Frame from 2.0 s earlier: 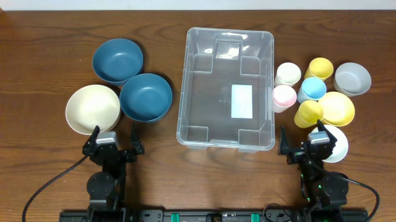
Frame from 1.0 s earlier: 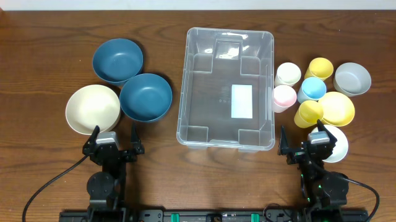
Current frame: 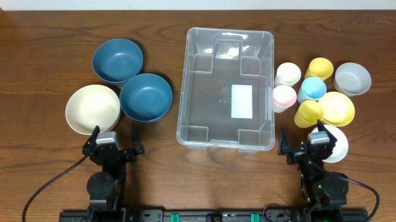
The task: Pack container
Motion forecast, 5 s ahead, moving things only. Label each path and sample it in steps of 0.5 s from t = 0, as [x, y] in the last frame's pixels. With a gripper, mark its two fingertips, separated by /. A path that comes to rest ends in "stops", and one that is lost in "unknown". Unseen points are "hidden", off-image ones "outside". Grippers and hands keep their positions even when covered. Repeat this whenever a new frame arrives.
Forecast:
large cream bowl: [93, 110] [93, 110] [93, 110] [93, 110] [93, 110] [93, 110] [94, 106] [78, 103] [77, 80] [144, 56] [209, 40]
robot's left gripper: [99, 127]/[132, 124] [98, 127]/[132, 123] [78, 122]/[116, 115] [76, 85]/[117, 84] [56, 117]/[81, 95] [64, 133]/[83, 110] [78, 124]/[80, 122] [70, 129]/[71, 129] [44, 106]/[44, 106] [127, 53]/[127, 53] [188, 24]/[189, 24]

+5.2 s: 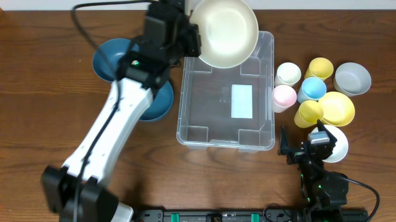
large cream bowl: [224, 33] [234, 56] [232, 68] [229, 75] stops
large dark blue bowl: [147, 97] [147, 97] [147, 97] [147, 97] [147, 97] [147, 97] [147, 97] [150, 99] [150, 99] [150, 85] [152, 64]
robot's left gripper: [196, 28]/[196, 28] [208, 53]/[208, 53] [210, 62]/[213, 63] [195, 45]/[210, 47] [99, 69]/[124, 61] [120, 111]/[138, 102] [125, 112]/[138, 105] [132, 111]/[132, 111] [132, 115]/[133, 114] [119, 103]/[119, 102] [126, 71]/[127, 70]

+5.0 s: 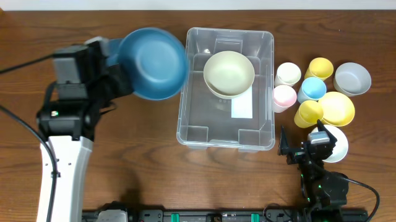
large dark blue bowl: [152, 64] [210, 52] [224, 52] [229, 63] [231, 72] stops
large dark blue bowl: [118, 61] [118, 61] [118, 61] [118, 61] [118, 61] [118, 61] [118, 61] [118, 61] [127, 50] [141, 31] [201, 40]
robot's left gripper: [126, 71]/[127, 70] [178, 49]/[179, 49] [195, 52]/[196, 52] [201, 52]/[203, 52] [188, 51]/[209, 51] [105, 54]/[135, 44] [91, 81]/[114, 63] [107, 90]/[118, 78] [108, 81]/[109, 81] [108, 44]/[109, 44] [177, 44]/[178, 44]

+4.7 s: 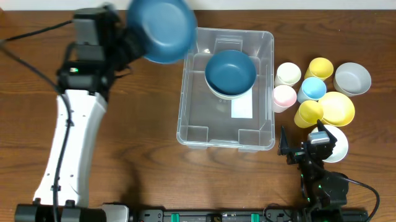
large dark blue bowl: [161, 28] [217, 47] [227, 64] [232, 72] stops
robot's left gripper: [139, 37]/[139, 37] [191, 48]/[192, 48] [201, 57]/[213, 56] [170, 51]/[190, 49] [80, 72]/[109, 57] [67, 77]/[96, 59] stops
robot's right gripper: [282, 126]/[316, 121] [282, 126]/[316, 121] [282, 126]/[316, 121] [282, 126]/[316, 121] [282, 126]/[316, 121] [282, 126]/[316, 121] [282, 125]/[316, 119] [294, 122]/[332, 118] [329, 97]/[373, 102] [353, 100]/[387, 114] [335, 110]/[351, 117]

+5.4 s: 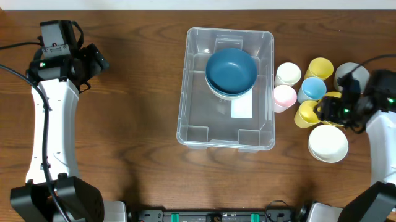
yellow cup: [309, 114] [309, 114] [309, 114] [311, 112] [306, 105] [269, 93] [224, 111] [198, 125] [204, 126] [207, 118] [201, 114]
robot's right gripper: [315, 109]/[331, 113] [316, 111]/[331, 114] [316, 116]/[323, 118] [319, 119]/[319, 119] [329, 104]/[329, 104] [270, 84]/[270, 84] [206, 107]/[206, 107] [208, 121]/[208, 121] [208, 122]/[210, 120] [201, 120]/[210, 114] [199, 115]/[207, 109]

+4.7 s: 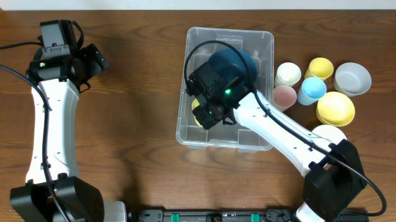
light blue cup: [312, 91] [312, 91] [312, 91] [312, 91] [311, 91] [309, 92] [315, 89] [291, 84] [233, 91] [215, 102] [204, 109]
robot's right gripper: [201, 120]/[210, 113] [205, 109]/[215, 103] [303, 80]/[326, 83] [322, 85]/[344, 92] [317, 86]/[332, 90] [315, 96]/[323, 98] [323, 98]/[323, 98] [316, 81]/[316, 81] [222, 91]/[222, 91] [211, 103]/[211, 103] [210, 108]/[213, 107]

